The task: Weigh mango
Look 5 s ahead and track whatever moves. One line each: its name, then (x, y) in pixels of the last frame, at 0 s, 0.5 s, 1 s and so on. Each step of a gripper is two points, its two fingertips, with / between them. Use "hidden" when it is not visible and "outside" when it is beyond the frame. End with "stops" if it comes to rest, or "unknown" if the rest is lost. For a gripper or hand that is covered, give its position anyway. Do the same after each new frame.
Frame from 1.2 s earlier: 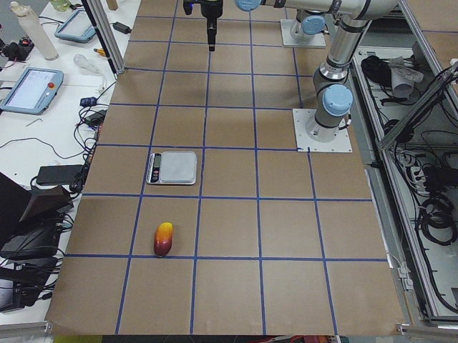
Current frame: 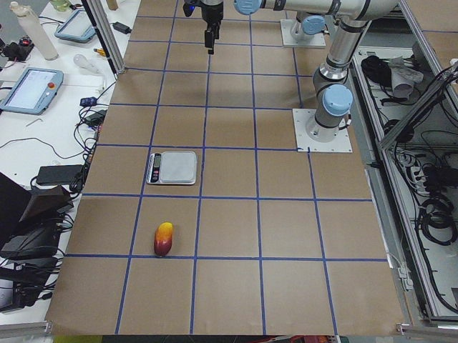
red and yellow mango: (163, 239) (163, 239) (163, 239) (163, 239) (163, 239) (163, 239) (163, 239) (163, 239) (163, 239) (164, 225) (166, 207)
black two-finger gripper: (211, 54)/(216, 40) (200, 89)/(211, 74) (188, 124)/(206, 109) (176, 159)/(199, 145) (164, 194)/(192, 182) (153, 228)/(185, 218) (147, 240)/(178, 235) (149, 241)/(175, 239) (152, 243)/(172, 242) (154, 229)/(173, 228) (156, 210)/(176, 210)

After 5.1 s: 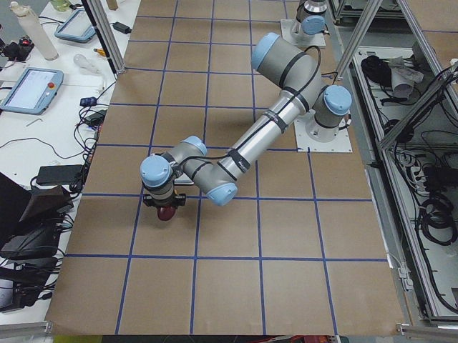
red and yellow mango: (167, 204) (169, 181) (171, 167) (173, 164) stops
black two-finger gripper: (157, 207)/(176, 207) (159, 183)/(178, 183) (162, 169)/(180, 169) (162, 164)/(182, 164) (159, 163)/(184, 163) (172, 146)/(198, 143) (194, 118)/(219, 111) (206, 99)/(227, 89) (213, 83)/(227, 70) (221, 68)/(228, 52) (219, 59)/(222, 45)

